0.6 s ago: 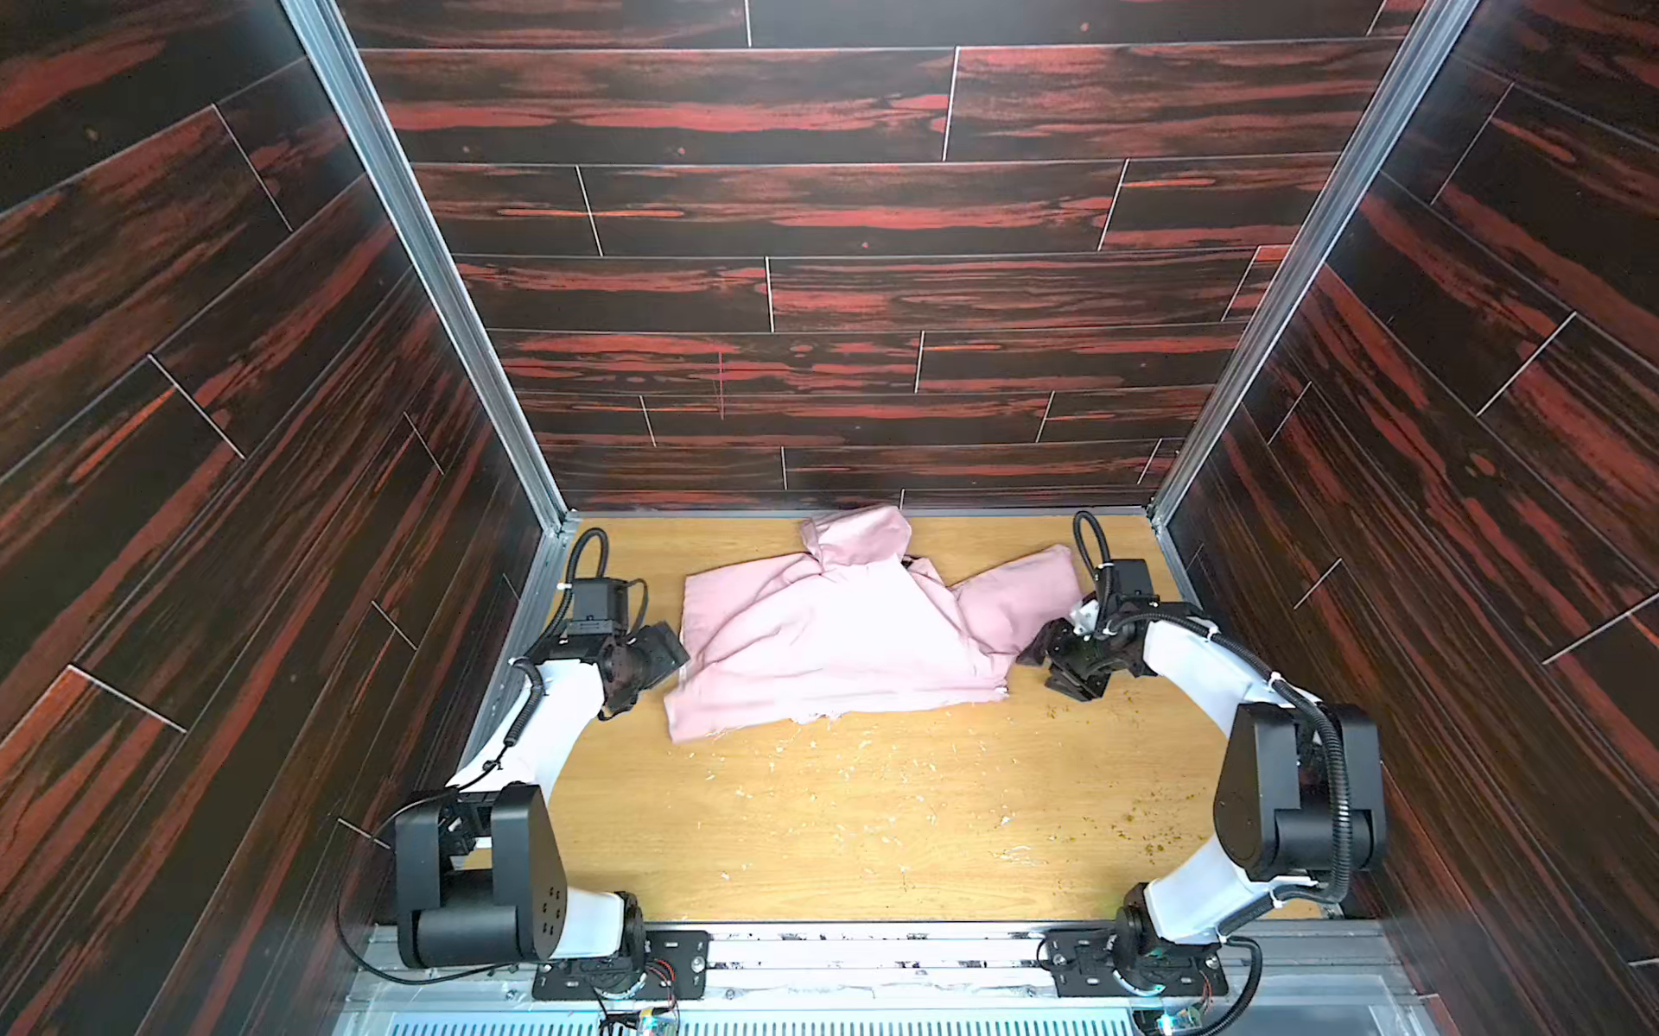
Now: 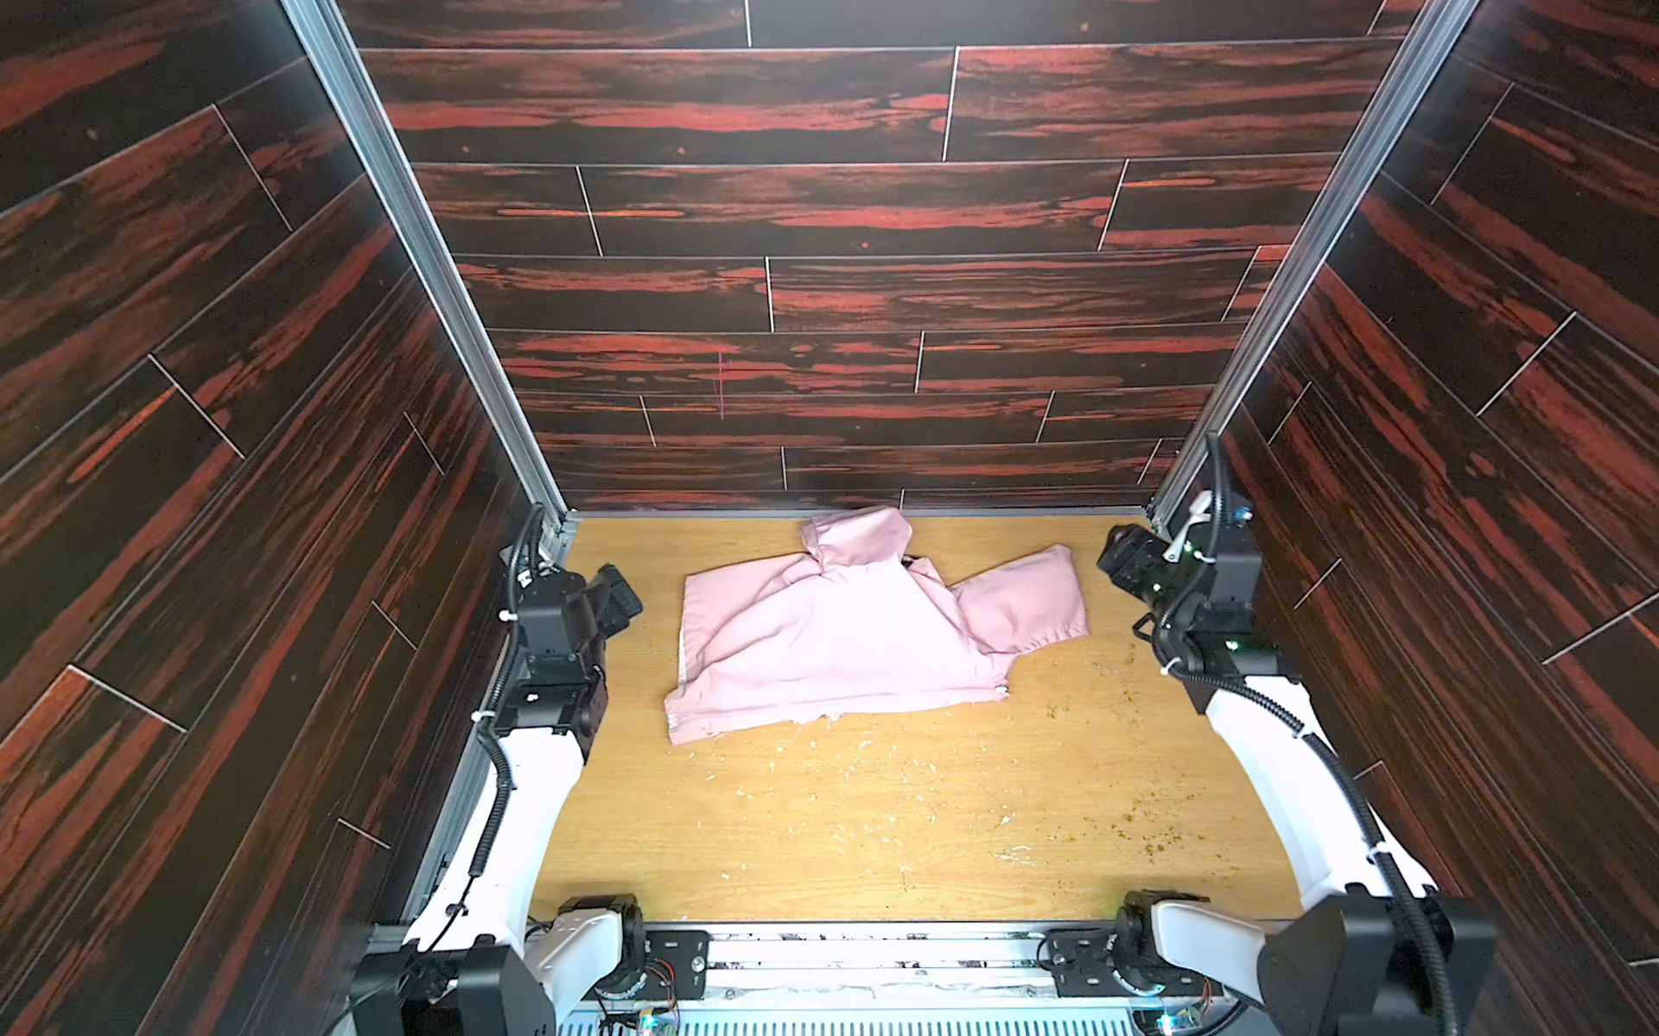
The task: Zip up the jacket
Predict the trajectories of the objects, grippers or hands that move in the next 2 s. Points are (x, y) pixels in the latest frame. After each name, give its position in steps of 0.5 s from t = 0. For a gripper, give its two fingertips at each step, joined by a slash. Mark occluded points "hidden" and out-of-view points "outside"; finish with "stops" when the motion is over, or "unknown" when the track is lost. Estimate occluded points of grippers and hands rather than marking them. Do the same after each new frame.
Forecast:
robot's left gripper: (548, 604)/(610, 570) (561, 692)/(624, 664) (591, 679)/(651, 659) stops
robot's right gripper: (1114, 530)/(1161, 558) (1095, 632)/(1159, 654) (1086, 652)/(1149, 668) (1087, 636)/(1150, 651) (1080, 635)/(1143, 647)

